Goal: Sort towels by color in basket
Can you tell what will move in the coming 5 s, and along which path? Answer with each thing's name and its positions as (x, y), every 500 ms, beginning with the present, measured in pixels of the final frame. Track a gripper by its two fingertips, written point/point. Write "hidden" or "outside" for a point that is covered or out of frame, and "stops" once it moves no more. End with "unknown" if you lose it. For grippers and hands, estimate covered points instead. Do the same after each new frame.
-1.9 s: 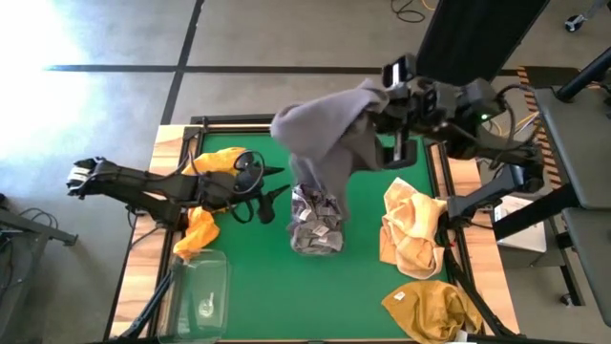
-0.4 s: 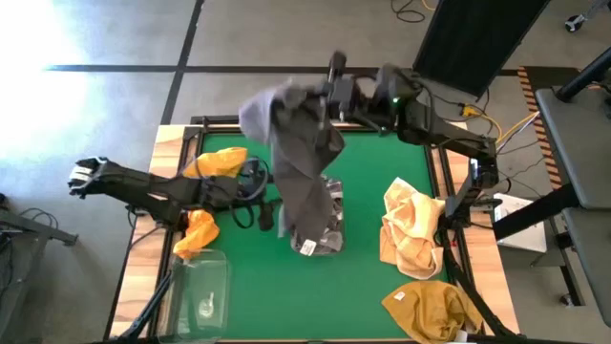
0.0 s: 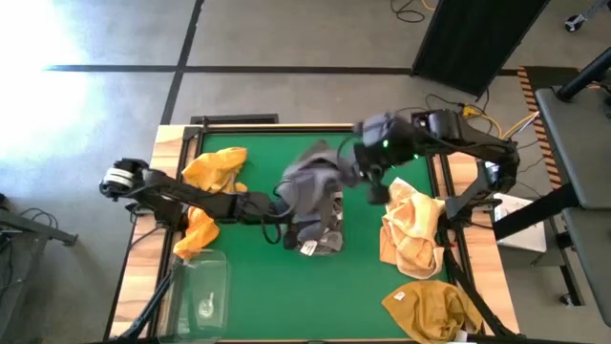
plain gray towel: (312, 193) (316, 204) (316, 209) (319, 212) (320, 208) (320, 206) (319, 206) (317, 220) (316, 225) (316, 226) (313, 228)
clear basket with patterned gray towels: (317, 216) (317, 216) (317, 216) (317, 215) (317, 213) (317, 213) (317, 213) (315, 221) (315, 224) stops
robot's left gripper: (319, 204)/(320, 219) (288, 209)/(289, 224) (259, 203)/(265, 217) (287, 238)/(288, 253) (295, 223)/(296, 238) (289, 226)/(288, 242) (287, 231)/(287, 246) (285, 226)/(286, 241) (283, 224)/(285, 238) (277, 235)/(279, 250) (272, 236)/(275, 251)
robot's right gripper: (342, 173)/(342, 172) (348, 193)/(347, 193) (315, 223)/(315, 223) (331, 229)/(331, 226) (344, 226)/(342, 214) (360, 204)/(362, 194) (336, 191)/(336, 185) (327, 224)/(327, 223) (330, 234)/(330, 234) (323, 198)/(323, 198) (318, 254)/(318, 254)

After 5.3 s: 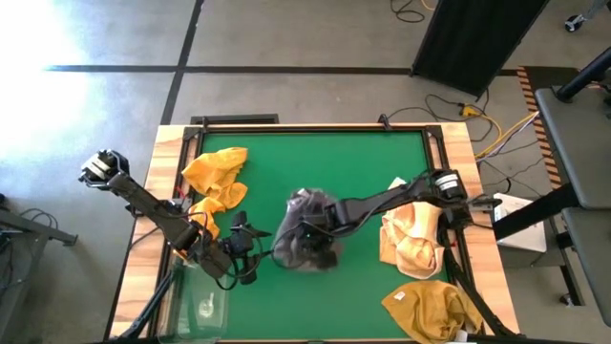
plain gray towel: (307, 231) (319, 210) (318, 209) (318, 213) (319, 215) (322, 217) (324, 217) (326, 218) (329, 218) (327, 221) (322, 221)
clear basket with patterned gray towels: (309, 230) (320, 210) (320, 210) (320, 213) (321, 215) (321, 216) (322, 216) (324, 218) (327, 219) (325, 221) (321, 222)
robot's left gripper: (272, 236)/(275, 251) (271, 234)/(274, 249) (271, 234)/(274, 248) (271, 234)/(274, 248) (271, 232)/(274, 246) (269, 218)/(274, 230) (287, 224)/(289, 237) (308, 228)/(309, 243) (316, 220)/(316, 233) (316, 223)/(316, 236) (292, 204)/(293, 218)
robot's right gripper: (312, 245)/(312, 245) (318, 217)/(318, 215) (324, 216)/(322, 205) (321, 257)/(316, 247) (323, 245)/(318, 233) (363, 234)/(361, 223) (345, 232)/(343, 224) (338, 249)/(334, 239) (345, 239)/(341, 228) (332, 220)/(331, 207) (331, 237)/(329, 225)

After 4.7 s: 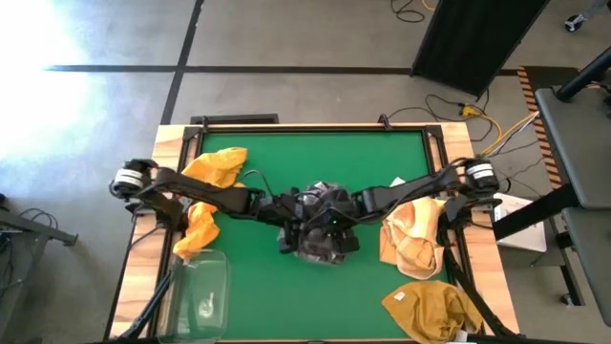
plain gray towel: (325, 223) (321, 221) (318, 218) (319, 216) (322, 216) (320, 213) (319, 211) (318, 209) stops
clear basket with patterned gray towels: (323, 223) (320, 221) (318, 219) (317, 218) (318, 217) (318, 215) (318, 212) stops
robot's left gripper: (311, 219)/(310, 232) (277, 205)/(280, 217) (291, 216)/(292, 228) (307, 218)/(308, 230) (305, 219)/(306, 231) (307, 218)/(307, 230) (306, 212)/(306, 225) (257, 194)/(261, 206) (227, 182)/(235, 190) (215, 161)/(226, 168) (213, 168)/(220, 174)
robot's right gripper: (332, 233)/(329, 222) (330, 233)/(327, 222) (325, 227)/(323, 216) (320, 223)/(317, 211) (347, 218)/(346, 206) (323, 235)/(321, 223) (321, 238)/(319, 226) (326, 224)/(324, 212) (341, 208)/(339, 194) (348, 221)/(345, 208) (350, 228)/(348, 215)

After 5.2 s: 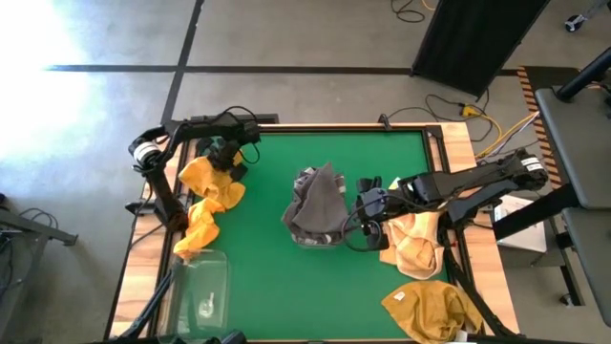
golden yellow towel: (214, 179) (217, 183) (263, 196) (263, 197) (260, 200) (257, 203) (255, 222) (234, 256) (192, 276) (195, 300) (201, 296)
robot's left gripper: (215, 169)/(216, 170) (217, 166)/(217, 166) (253, 207)/(253, 207) (250, 195)/(253, 199) (267, 202)/(273, 215) (270, 211)/(270, 212) (251, 214)/(251, 214) (222, 260)/(222, 260) (180, 254)/(180, 254) (179, 314)/(179, 314) (190, 284)/(191, 284)

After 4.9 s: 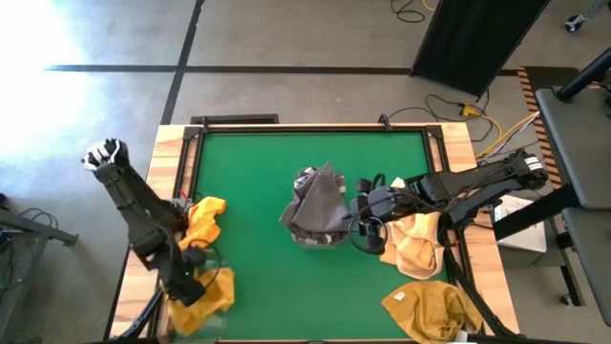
bright orange towel: (200, 228) (200, 228) (200, 228) (200, 228) (200, 228) (200, 228) (200, 228) (200, 228) (200, 230) (199, 231) (212, 225)
robot's left gripper: (184, 292)/(184, 292) (193, 273)/(194, 275) (189, 271)/(194, 284) (224, 283)/(227, 295) (191, 288)/(193, 292) (190, 264)/(191, 265) (190, 267)/(194, 274) (199, 222)/(211, 233) (195, 226)/(206, 238) (203, 232)/(209, 241) (217, 227)/(217, 228)

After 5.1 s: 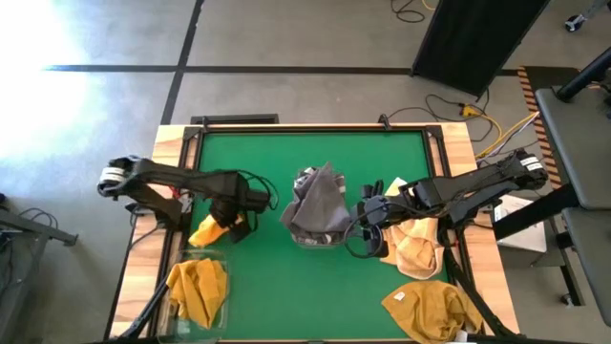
bright orange towel: (216, 224) (216, 270) (167, 305) (169, 303) (180, 313) (190, 297) (198, 283) (199, 276) (201, 279) stops
robot's left gripper: (221, 223)/(221, 224) (191, 286)/(191, 286) (133, 309)/(133, 309) (144, 317)/(144, 317) (186, 313)/(186, 313) (200, 298)/(200, 298) (205, 265)/(206, 265) (203, 260)/(208, 266) (201, 262)/(209, 277) (198, 265)/(207, 282) (231, 262)/(235, 281)
robot's right gripper: (352, 235)/(351, 223) (353, 235)/(352, 223) (353, 235)/(351, 222) (353, 235)/(351, 222) (353, 235)/(351, 222) (353, 235)/(351, 222) (353, 235)/(351, 222) (379, 231)/(379, 220) (414, 255)/(416, 244) (408, 259)/(413, 243) (400, 248)/(408, 236)

